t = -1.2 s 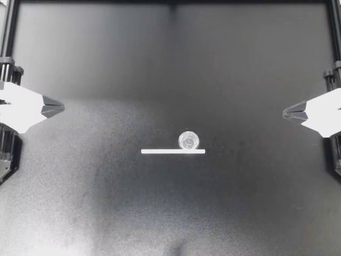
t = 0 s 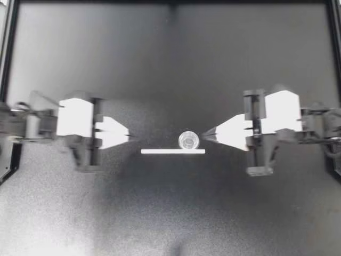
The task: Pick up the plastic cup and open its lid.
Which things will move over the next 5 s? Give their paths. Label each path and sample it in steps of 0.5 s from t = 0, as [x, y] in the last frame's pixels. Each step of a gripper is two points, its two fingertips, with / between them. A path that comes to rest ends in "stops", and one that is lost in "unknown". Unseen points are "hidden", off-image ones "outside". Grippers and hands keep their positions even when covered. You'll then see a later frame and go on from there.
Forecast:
clear plastic cup: [189, 141] [189, 141] [189, 141] [186, 142] [186, 143] [185, 145] [182, 138] [177, 128] [173, 118] [171, 114] [171, 114]
clear round plastic lid: [189, 141] [189, 141] [189, 141] [192, 143] [192, 144] [191, 145] [186, 138] [180, 128] [174, 117] [171, 111] [169, 109]
robot's left gripper: [131, 141]/[131, 142] [155, 132]/[154, 159] [168, 134]/[167, 161] [176, 135]/[175, 161] [182, 135]/[182, 161] [184, 136]/[184, 161] [184, 142]/[184, 156] [173, 130]/[174, 146] [167, 120]/[167, 136] [168, 118]/[168, 133] [169, 118]/[168, 133]
robot's right gripper: [210, 138]/[210, 138] [196, 138]/[196, 138] [195, 142]/[195, 142] [201, 145]/[201, 145] [200, 146]/[200, 146] [197, 146]/[197, 146] [199, 146]/[199, 146] [201, 128]/[201, 128] [207, 140]/[206, 107] [199, 133]/[199, 111] [187, 126]/[188, 105]

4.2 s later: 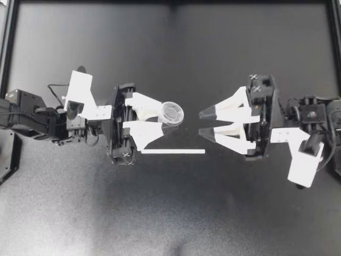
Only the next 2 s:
clear plastic cup: [171, 114] [171, 114] [171, 114] [169, 114] [164, 116]
clear round plastic lid: [172, 113] [170, 110] stops
robot's left gripper: [169, 118]/[168, 134] [169, 118]/[168, 133] [169, 118]/[168, 133] [170, 119]/[169, 135] [160, 120]/[160, 137]
robot's right gripper: [206, 139]/[206, 111] [196, 126]/[197, 104] [185, 125]/[186, 104] [201, 106]/[212, 81] [200, 120]/[204, 85]

